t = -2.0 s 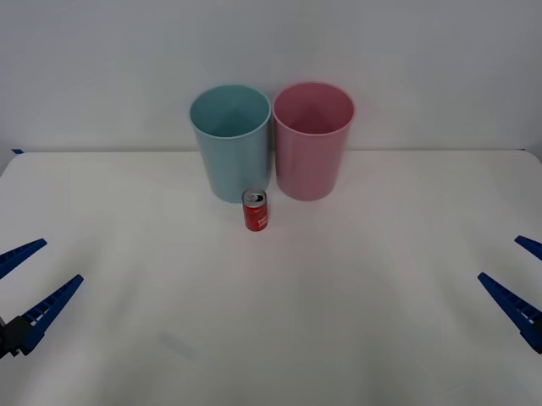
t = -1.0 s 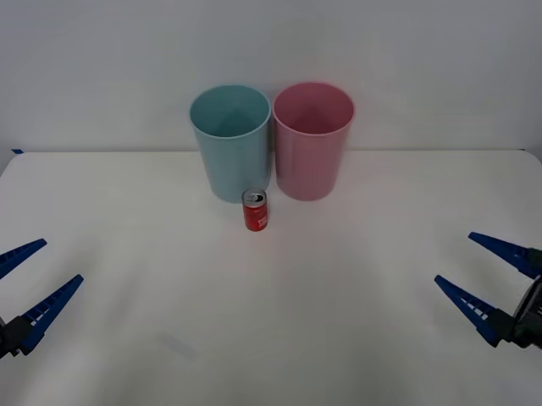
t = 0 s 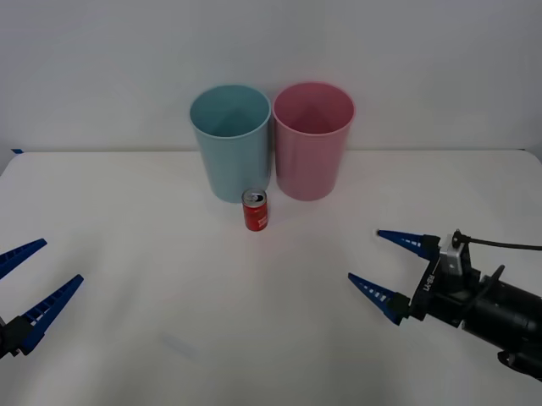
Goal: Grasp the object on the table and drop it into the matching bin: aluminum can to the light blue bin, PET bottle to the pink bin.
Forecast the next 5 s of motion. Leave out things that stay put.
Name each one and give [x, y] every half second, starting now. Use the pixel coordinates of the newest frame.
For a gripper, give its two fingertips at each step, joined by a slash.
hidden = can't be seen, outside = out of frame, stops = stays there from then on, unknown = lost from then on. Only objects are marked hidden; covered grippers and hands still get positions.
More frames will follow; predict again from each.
red aluminum can: [255, 211] [255, 211] [255, 211] [255, 211] [255, 211] [256, 209] [256, 210] [256, 210] [255, 209] [261, 207] [279, 205]
robot's right gripper: [354, 276]/[379, 237] [323, 260]/[350, 224] [296, 245]/[327, 213] [276, 238]/[307, 206] [261, 230]/[292, 201] [245, 226]/[276, 198] [239, 226]/[270, 199] [243, 221]/[266, 201] [252, 211]/[254, 210] [256, 207]/[257, 206] [276, 209]/[277, 208]

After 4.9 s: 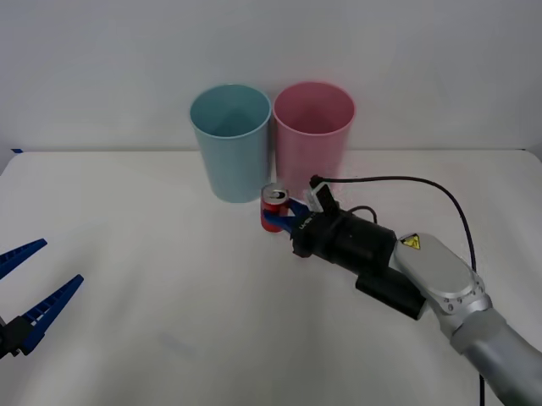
red aluminum can: [274, 208] [290, 197] [284, 156] [276, 112] [256, 80] [234, 73] [227, 99] [219, 124] [216, 141] [220, 144] [221, 145]
robot's right gripper: [271, 209]/[272, 208] [287, 199]/[288, 198] [292, 159]/[292, 159] [277, 112]/[278, 112] [251, 80]/[251, 79] [226, 63]/[226, 62] [220, 64]/[220, 64] [209, 70]/[229, 60] [201, 73]/[243, 53] [227, 95]/[267, 69] [280, 135]/[319, 106]

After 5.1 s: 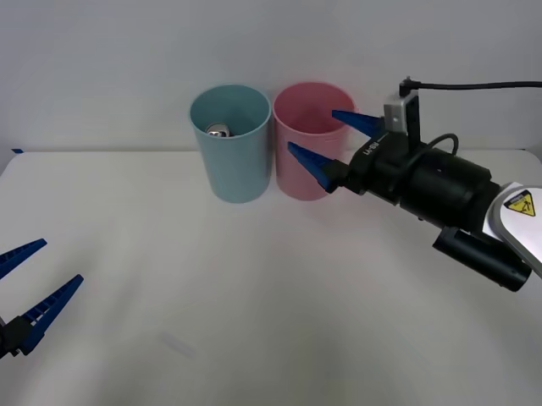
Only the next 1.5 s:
robot's right gripper: [295, 146]/[334, 118] [345, 188]/[382, 159] [381, 236]/[417, 200] [408, 275]/[442, 236]

